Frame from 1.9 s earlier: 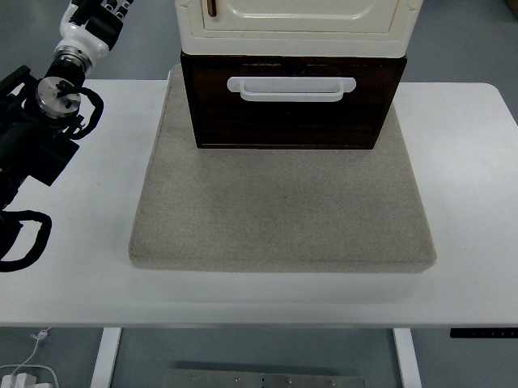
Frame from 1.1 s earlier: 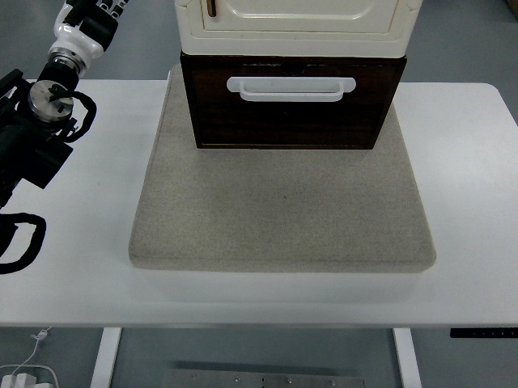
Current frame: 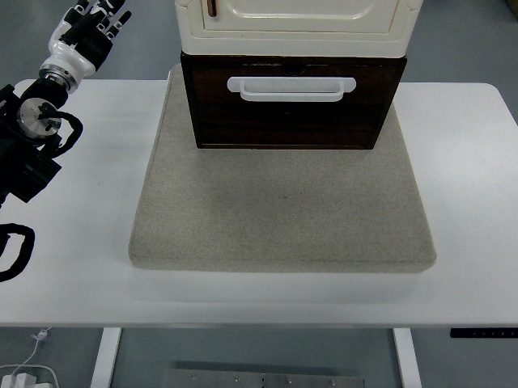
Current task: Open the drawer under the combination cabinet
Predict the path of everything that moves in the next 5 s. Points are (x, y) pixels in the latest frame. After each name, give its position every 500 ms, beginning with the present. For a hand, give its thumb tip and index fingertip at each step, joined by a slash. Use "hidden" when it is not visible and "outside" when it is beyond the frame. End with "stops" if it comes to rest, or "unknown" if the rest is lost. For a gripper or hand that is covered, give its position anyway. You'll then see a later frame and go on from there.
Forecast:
black and white robot hand: (102, 14)/(88, 0) outside outside outside (94, 9)/(83, 0) (110, 77)/(123, 20) (130, 120)/(162, 48) (151, 107)/(196, 29) (176, 92)/(232, 18) (205, 85)/(267, 10) (245, 90)/(317, 15)

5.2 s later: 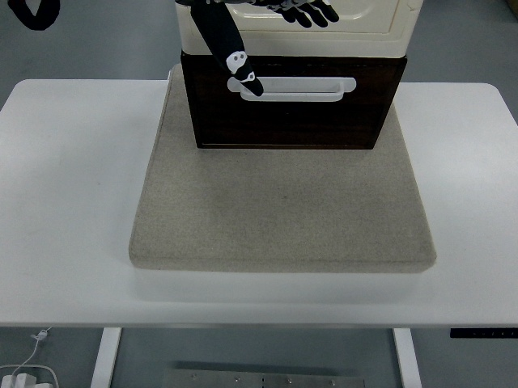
black and white robot hand: (261, 94)/(337, 19) (282, 119)/(354, 50) (286, 116)/(342, 51) (265, 112)/(310, 55) (266, 114)/(307, 63) (272, 124)/(308, 74) (267, 130)/(303, 78) (275, 130)/(308, 78) (273, 136)/(306, 83) (275, 139)/(307, 87) (280, 144)/(312, 93)

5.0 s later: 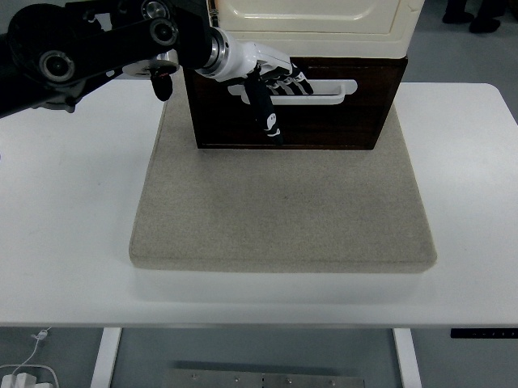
dark wooden drawer with white handle: (294, 86) (294, 90) (294, 91) (295, 92) (295, 95) (295, 97) (295, 99) (296, 100) stops
black and white robot hand: (280, 144)/(312, 93) (283, 149)/(317, 98) (283, 148)/(317, 97) (284, 151)/(320, 100) (285, 156)/(322, 106) (283, 161)/(322, 110) (282, 165)/(323, 114) (283, 170)/(326, 118) (284, 172)/(327, 120) (286, 172)/(329, 121) (287, 176)/(332, 124)

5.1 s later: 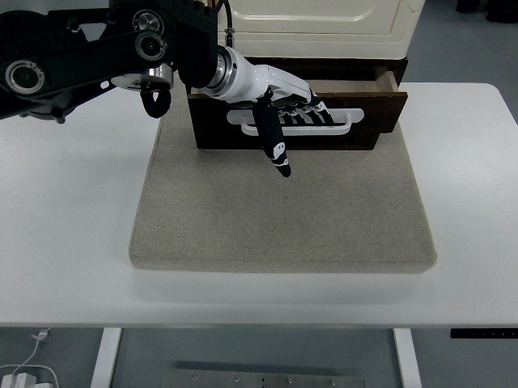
black and white robot hand: (287, 176)/(333, 124) (290, 178)/(336, 126) (291, 181)/(338, 129) (290, 178)/(337, 127) (292, 169)/(339, 114) (307, 153)/(359, 94) (343, 93)/(386, 35) outside outside outside outside

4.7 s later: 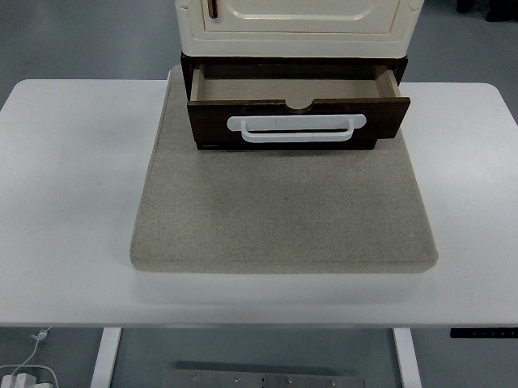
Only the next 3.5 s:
black and white robot hand: outside outside outside outside outside (88, 0)/(96, 0) (88, 13)/(104, 0) (99, 19)/(115, 1)

